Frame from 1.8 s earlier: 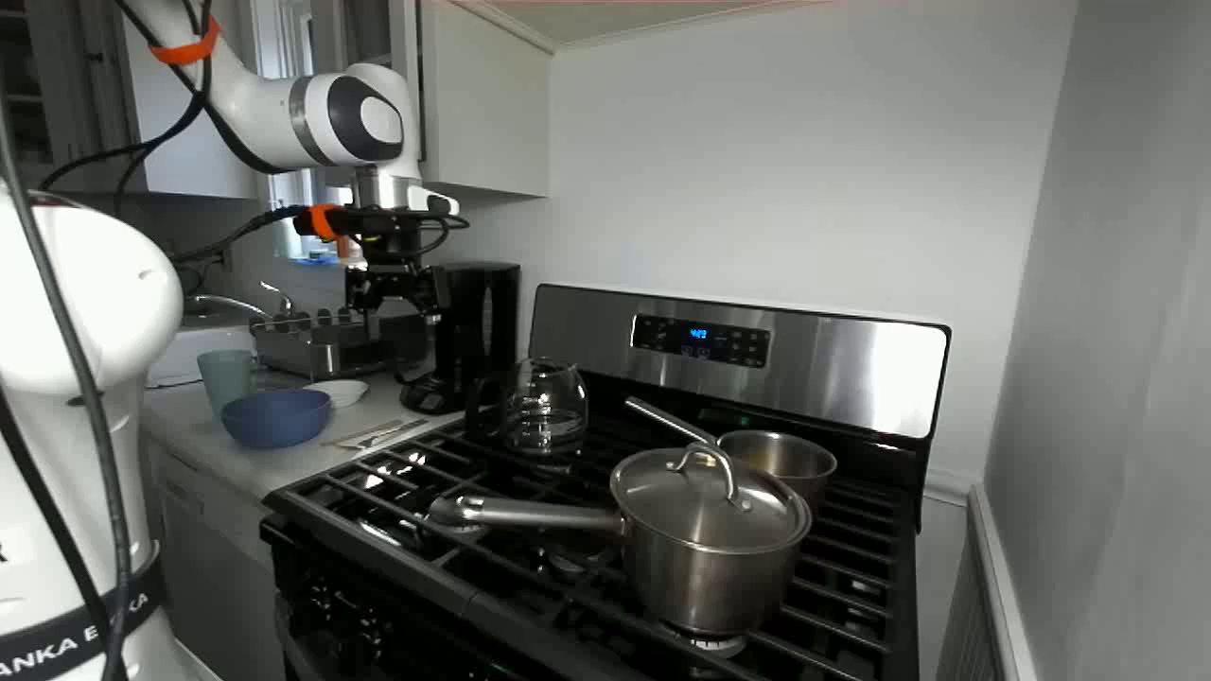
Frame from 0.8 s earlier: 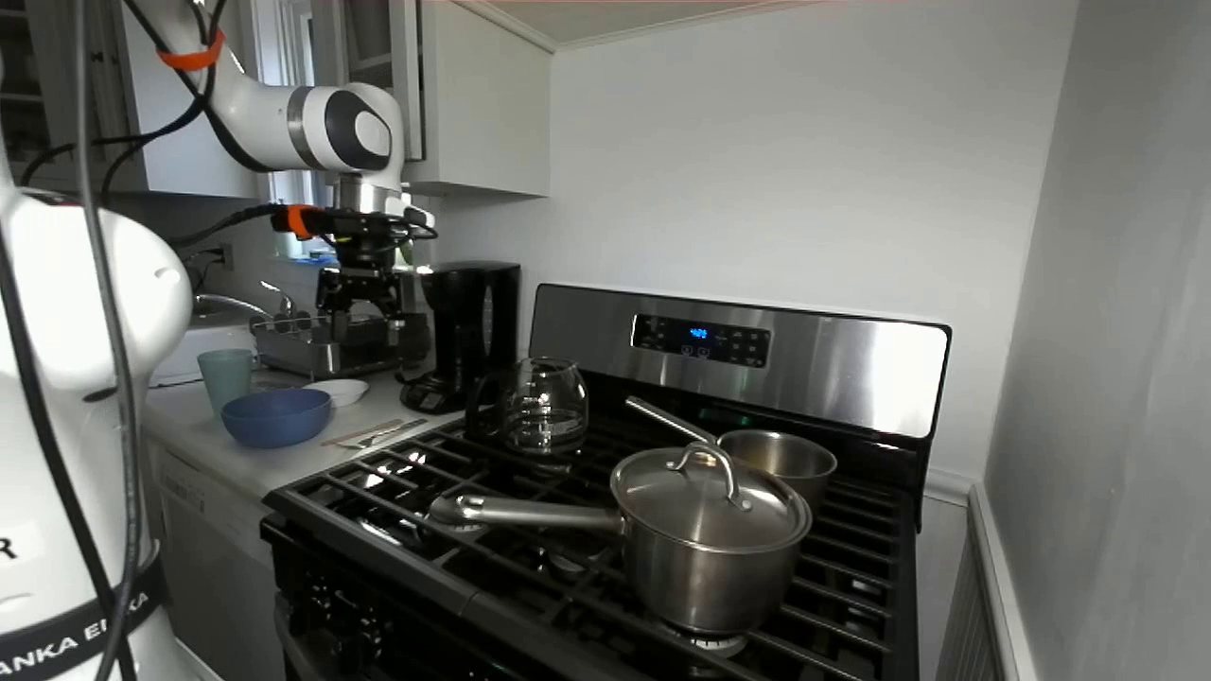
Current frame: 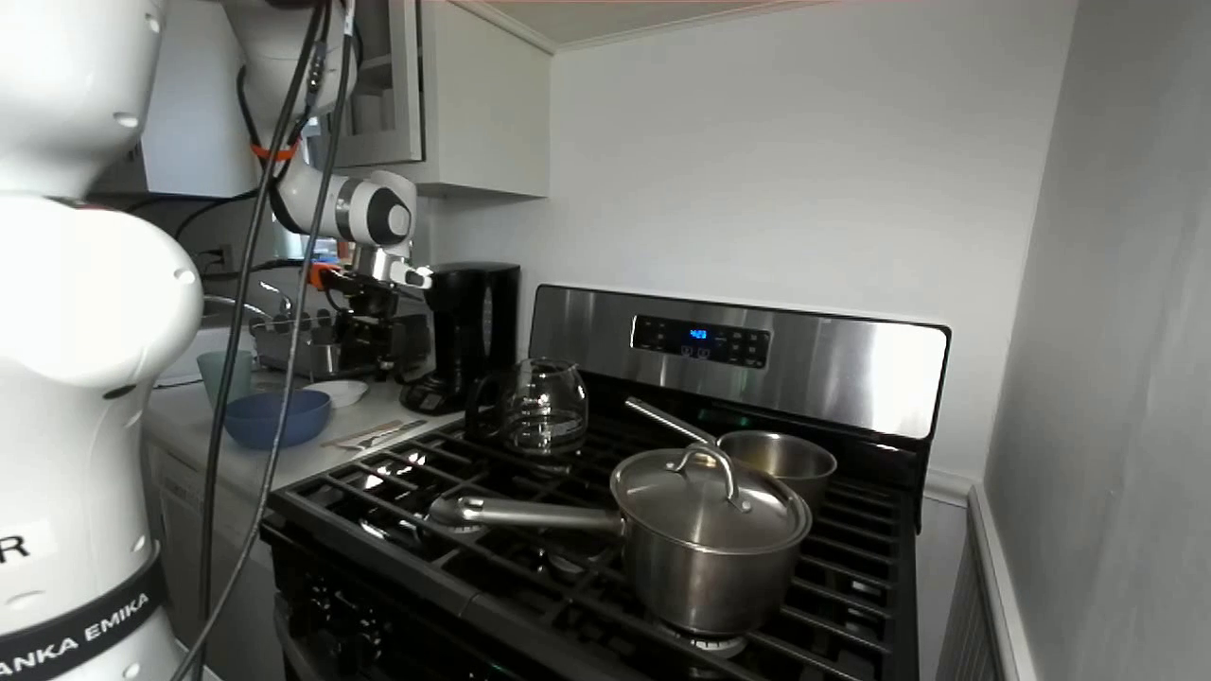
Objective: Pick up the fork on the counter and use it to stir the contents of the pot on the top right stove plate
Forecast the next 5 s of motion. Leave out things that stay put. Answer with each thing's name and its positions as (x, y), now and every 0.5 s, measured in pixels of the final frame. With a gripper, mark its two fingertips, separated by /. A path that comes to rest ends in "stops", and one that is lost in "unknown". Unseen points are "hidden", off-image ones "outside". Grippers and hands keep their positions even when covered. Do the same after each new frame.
silver metal fork: (384, 435) (384, 435) (384, 435) (384, 435) (384, 435) (384, 435) (384, 434) (384, 430) (384, 423) (397, 394) (446, 367)
gripper: (379, 381)/(346, 371) (387, 398)/(355, 387) (390, 405)/(358, 394) (393, 426)/(363, 415) (389, 433)/(362, 421) (390, 438)/(377, 432) (392, 435)/(383, 431) (394, 435)/(389, 432) (392, 426)/(388, 424) (402, 395)/(399, 394) (452, 367)/(450, 365)

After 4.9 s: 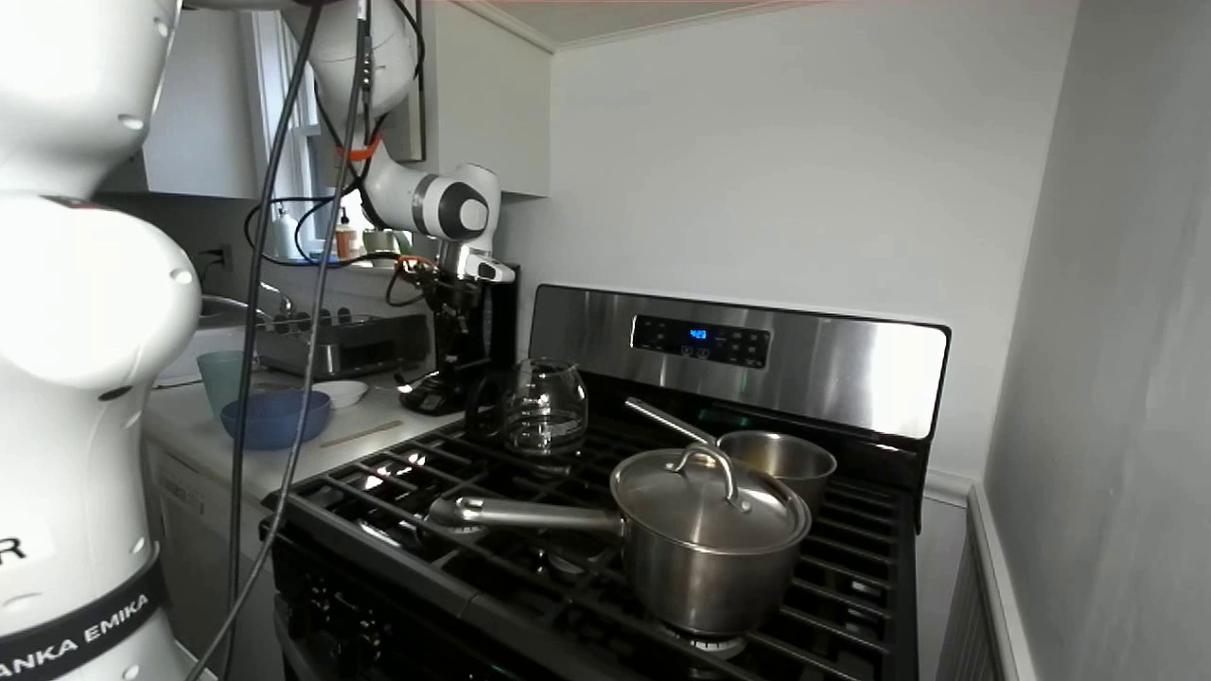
silver metal fork: (441, 373) (479, 330) (510, 297) (522, 289) (607, 254) (708, 242) (743, 272) (761, 311) (774, 340) (781, 353) (787, 366)
gripper: (446, 374)/(444, 372) (490, 328)/(489, 326) (525, 277)/(525, 276) (527, 282)/(526, 281) (610, 241)/(610, 240) (711, 237)/(713, 236) (763, 274)/(767, 272) (770, 334)/(774, 332) (765, 343)/(769, 341) (768, 372)/(772, 370) (780, 375)/(784, 373)

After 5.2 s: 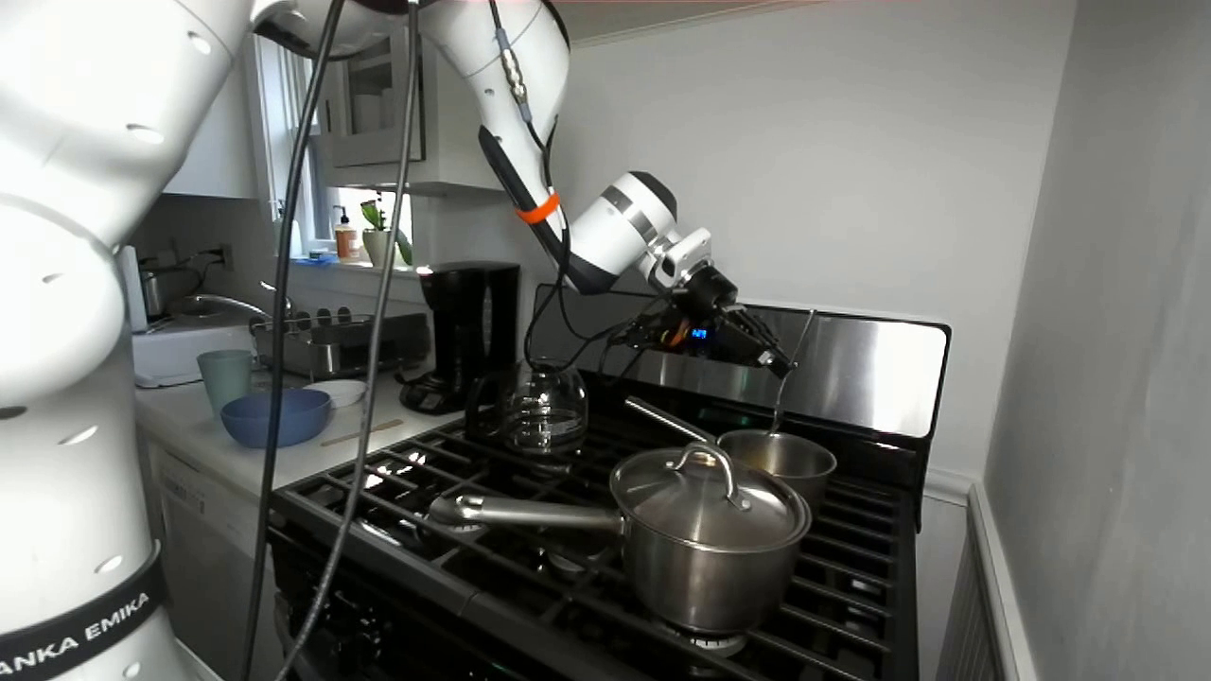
silver metal fork: (789, 371) (795, 382) (800, 393) (798, 389) (792, 375) (781, 362) (772, 361) (786, 373) (810, 387) (831, 382) (824, 399)
gripper: (786, 370)/(789, 368) (795, 372)/(798, 370) (803, 388)/(806, 387) (815, 378)/(816, 377) (814, 361)/(816, 362) (783, 356)/(785, 356) (774, 354)/(776, 354) (790, 371)/(793, 369) (815, 380)/(820, 378) (827, 379)/(833, 377) (813, 407)/(818, 405)

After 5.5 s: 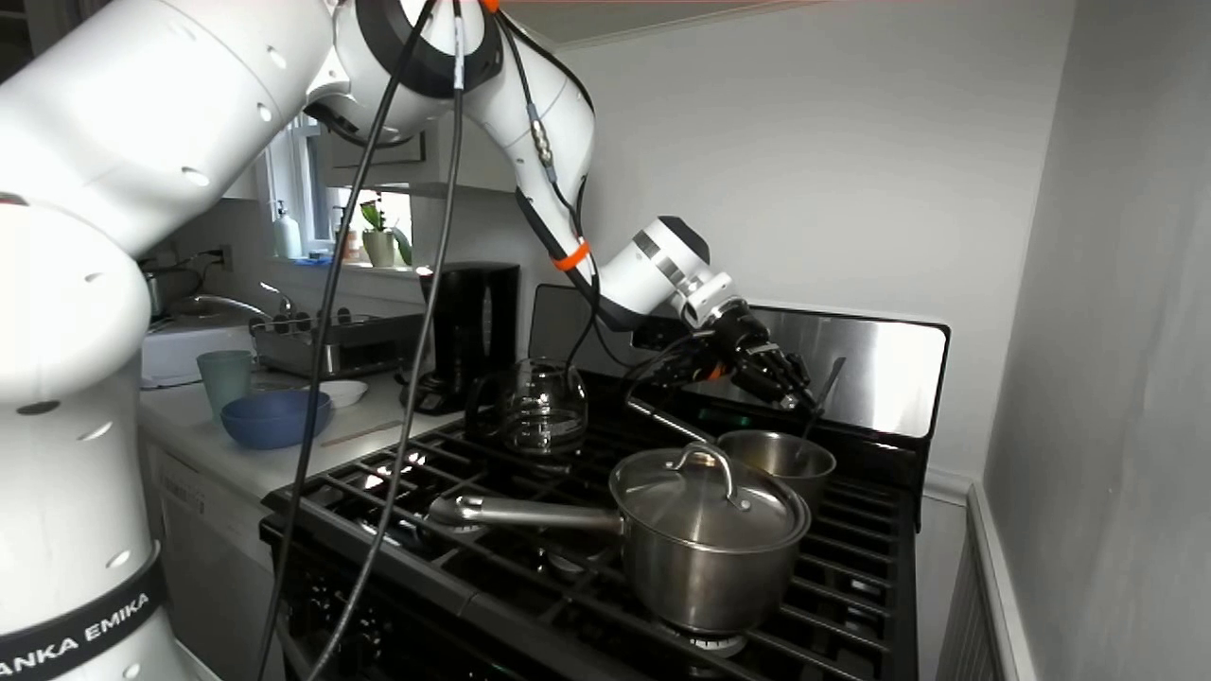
silver metal fork: (815, 416) (810, 407) (788, 415) (778, 418) (787, 415) (807, 412) (822, 409) (811, 407) (803, 418) (794, 421) (784, 421)
gripper: (811, 413)/(817, 411) (806, 408)/(810, 406) (792, 408)/(795, 407) (775, 416)/(777, 416) (786, 408)/(789, 407) (803, 412)/(807, 410) (820, 411)/(825, 409) (807, 405)/(811, 402) (802, 411)/(806, 409) (795, 414)/(800, 413) (785, 416)/(788, 416)

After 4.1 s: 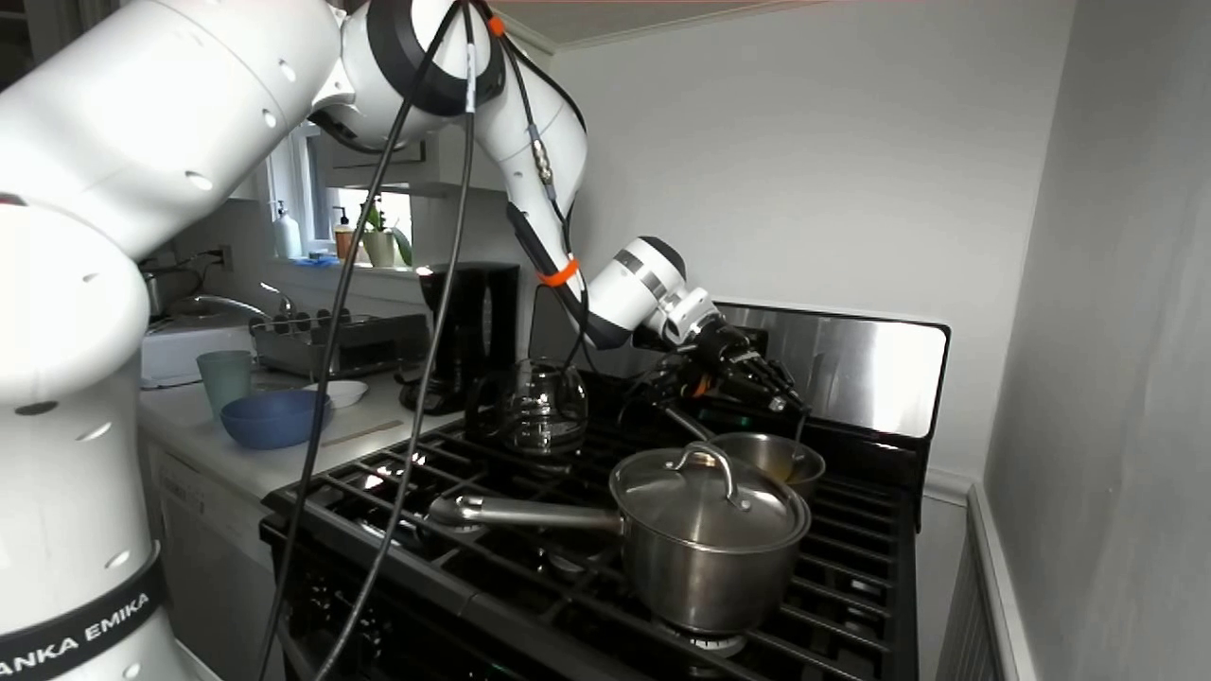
silver metal fork: (802, 420) (792, 421) (782, 421) (778, 416) (784, 397) (790, 379) (770, 354) (722, 333) (664, 332) (606, 331) (564, 333)
gripper: (801, 412)/(805, 410) (795, 414)/(799, 413) (783, 417)/(786, 417) (776, 419)/(779, 418) (788, 405)/(791, 403) (797, 388)/(801, 386) (778, 351)/(780, 349) (720, 334)/(721, 332) (665, 323)/(664, 322) (586, 323)/(582, 323) (576, 325)/(572, 325)

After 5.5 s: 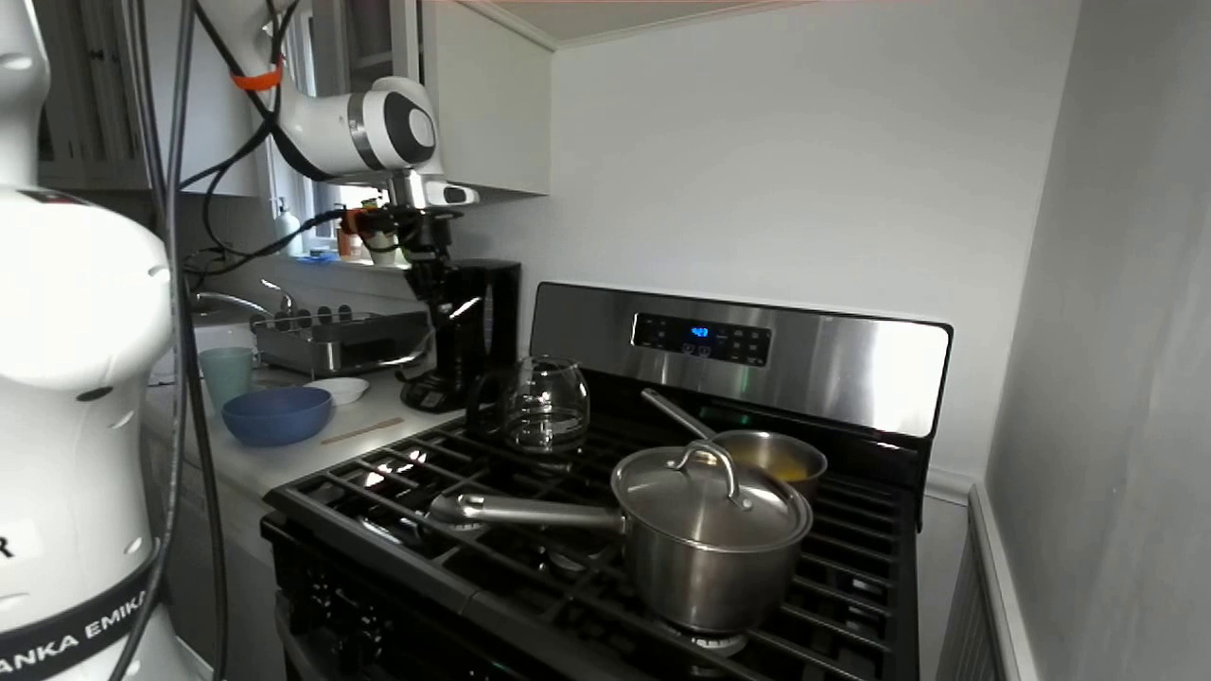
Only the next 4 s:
silver metal fork: (430, 337) (352, 381) (351, 393) (355, 402) (378, 424) (375, 433) stops
gripper: (446, 328)/(441, 328) (366, 372)/(360, 371) (366, 386)/(360, 384) (368, 399)/(363, 397) (382, 424)/(378, 421) (387, 436)/(383, 434) (392, 436)/(374, 425) (422, 381)/(393, 365) (483, 330)/(450, 321)

